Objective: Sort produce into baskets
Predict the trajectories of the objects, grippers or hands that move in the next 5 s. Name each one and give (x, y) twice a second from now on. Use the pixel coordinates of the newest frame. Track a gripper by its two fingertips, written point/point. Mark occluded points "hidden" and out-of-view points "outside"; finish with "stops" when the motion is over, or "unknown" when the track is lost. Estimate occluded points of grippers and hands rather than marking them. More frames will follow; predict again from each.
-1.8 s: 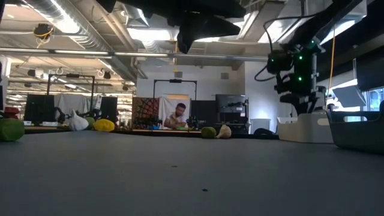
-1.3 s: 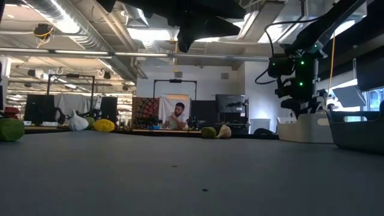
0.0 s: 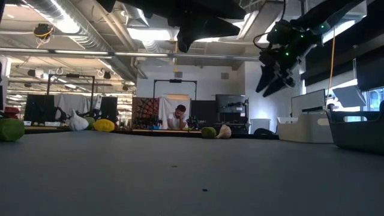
beige garlic bulb: (224, 132) (224, 132) (224, 132) (225, 132) (225, 132) (227, 128) (235, 113) (268, 95) (295, 104) (301, 112) hidden
robot's left gripper: (240, 30)/(244, 16) (239, 30)/(244, 17) (238, 38)/(243, 27) (234, 48)/(240, 40) (234, 49)/(239, 42) (231, 55)/(235, 50) (227, 61)/(231, 58) (223, 69)/(227, 66) (223, 69)/(229, 63) (221, 70)/(226, 64) (221, 71)/(226, 64)
robot's right gripper: (255, 90)/(262, 95) (237, 97)/(245, 102) (223, 109)/(233, 112) (217, 123)/(227, 122) (221, 132)/(229, 131) (223, 132)/(226, 131) (229, 110)/(233, 110) (270, 87)/(274, 86) (297, 111)/(302, 109) (295, 115)/(300, 113) (295, 127)/(299, 125)

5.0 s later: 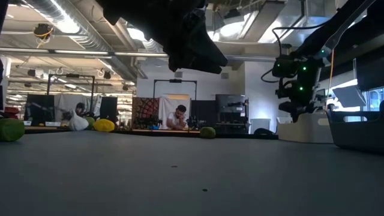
green lime: (10, 130) (10, 130) (10, 130) (10, 130) (10, 130) (10, 130) (10, 130) (16, 130) (26, 130) (37, 131) (61, 129)
robot's left gripper: (221, 71)/(226, 64) (221, 71)/(226, 64) (220, 73)/(227, 63) (186, 68)/(189, 59) (107, 85)/(106, 80) (47, 92)/(50, 95) (14, 111)/(20, 118) (1, 121)/(5, 129) (15, 129)/(20, 134) (28, 134)/(34, 139) (50, 142)/(53, 144)
robot's right gripper: (295, 127)/(299, 125) (297, 120)/(305, 117) (280, 72)/(287, 75) (267, 34)/(266, 45) (272, 24)/(263, 41) (295, 3)/(276, 27) (294, 6)/(276, 30) (289, 9)/(273, 32) (288, 12)/(273, 34) (288, 12)/(273, 34) (288, 20)/(273, 41)

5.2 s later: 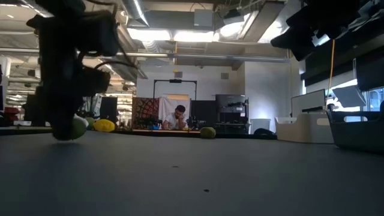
green lime: (70, 128) (111, 106) hidden hidden hidden hidden hidden (341, 2) hidden hidden hidden
robot's left gripper: (62, 138)/(66, 140) (154, 83)/(157, 76) (205, 13)/outside outside outside outside (239, 42)/(244, 17) (236, 50)/(241, 27) stops
robot's right gripper: (286, 23)/(272, 43) (281, 24)/(266, 47) outside/(247, 13) outside outside outside outside outside/(329, 7) outside outside outside

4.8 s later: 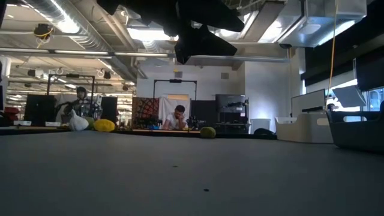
robot's left gripper: (236, 51)/(242, 29) (236, 51)/(242, 29) (236, 50)/(242, 29) (234, 59)/(242, 43) (231, 64)/(240, 50) (215, 57)/(220, 49) (201, 82)/(206, 79) (194, 93)/(199, 92) (191, 96)/(196, 96) stops
robot's right gripper: outside outside outside outside/(381, 8) (298, 30)/(295, 36) (255, 69)/(259, 67) (227, 93)/(232, 92) (215, 112)/(221, 112) (204, 123)/(210, 123) (206, 133)/(212, 132) (209, 131)/(212, 130)

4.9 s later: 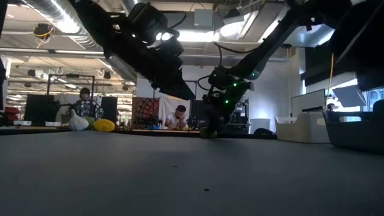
green lime: (208, 133) (218, 116) (227, 100) (260, 76) (287, 51) (320, 41) hidden hidden hidden hidden hidden
robot's left gripper: (189, 98)/(194, 98) (189, 99)/(194, 99) (193, 96)/(199, 93) (209, 70)/(215, 59) (228, 27)/(234, 5) (241, 18)/outside (240, 24)/(247, 2) (238, 28)/(246, 7) stops
robot's right gripper: (208, 133)/(210, 132) (207, 111)/(209, 110) (232, 100)/(232, 100) (267, 78)/(263, 81) (274, 42)/(267, 50) (368, 34)/(347, 49) outside outside outside outside outside

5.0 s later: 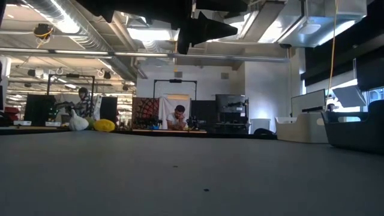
robot's left gripper: (238, 29)/(246, 8) (236, 33)/(245, 13) (225, 62)/(234, 46) (202, 58)/(208, 44) (166, 53)/(169, 40) (124, 77)/(127, 70) (74, 92)/(79, 92) (68, 94)/(75, 95) (46, 98)/(48, 106) (25, 102)/(15, 111) (4, 109)/outside
robot's right gripper: outside (328, 20)/(314, 36) (288, 37)/(282, 48) (285, 40)/(278, 50) stops

